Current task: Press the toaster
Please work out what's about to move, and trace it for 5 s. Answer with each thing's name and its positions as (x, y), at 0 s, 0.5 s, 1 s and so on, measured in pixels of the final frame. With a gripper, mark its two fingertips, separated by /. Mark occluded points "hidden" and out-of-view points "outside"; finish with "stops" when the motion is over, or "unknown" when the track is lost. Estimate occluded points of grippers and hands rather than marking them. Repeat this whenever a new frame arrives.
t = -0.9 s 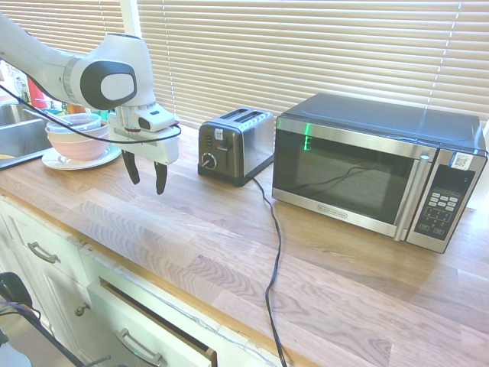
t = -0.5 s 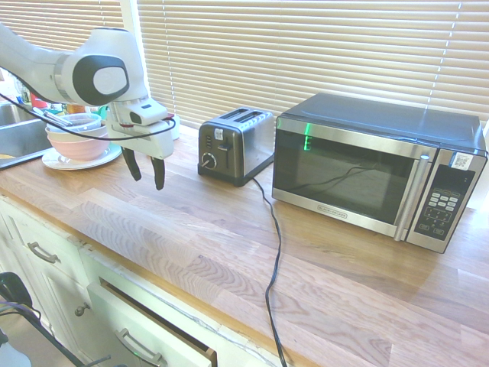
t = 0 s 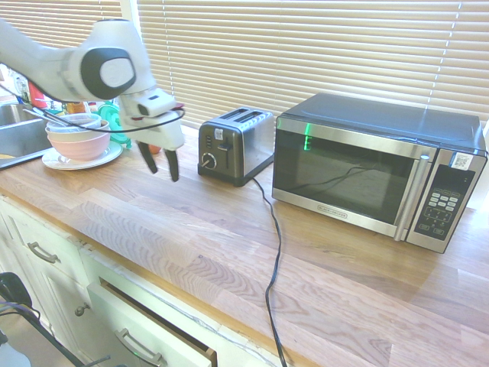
gripper: (182, 176)/(162, 168) (228, 144)/(206, 139) (228, 122)/(205, 119) (227, 131)/(204, 127) (228, 128)/(205, 124) (227, 124)/(208, 121) (230, 104)/(219, 103) (226, 124)/(225, 124) (229, 126)/(229, 126) (224, 145)/(224, 145) (220, 140)/(220, 140)

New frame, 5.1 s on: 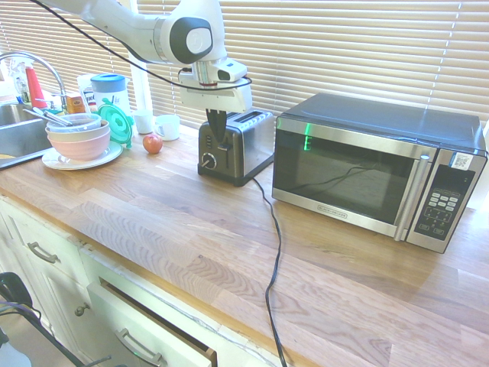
black toaster lever: (223, 148) (223, 152) (224, 157) (223, 157) (224, 162) stops
gripper: (221, 138)/(221, 138) (224, 144)/(224, 144) (229, 151)/(229, 151) (224, 148)/(224, 148) (222, 156)/(222, 156) (222, 157)/(222, 157) (222, 155)/(222, 155) (213, 131)/(213, 131) (187, 165)/(187, 165) (163, 186)/(163, 186) (160, 184)/(160, 184)

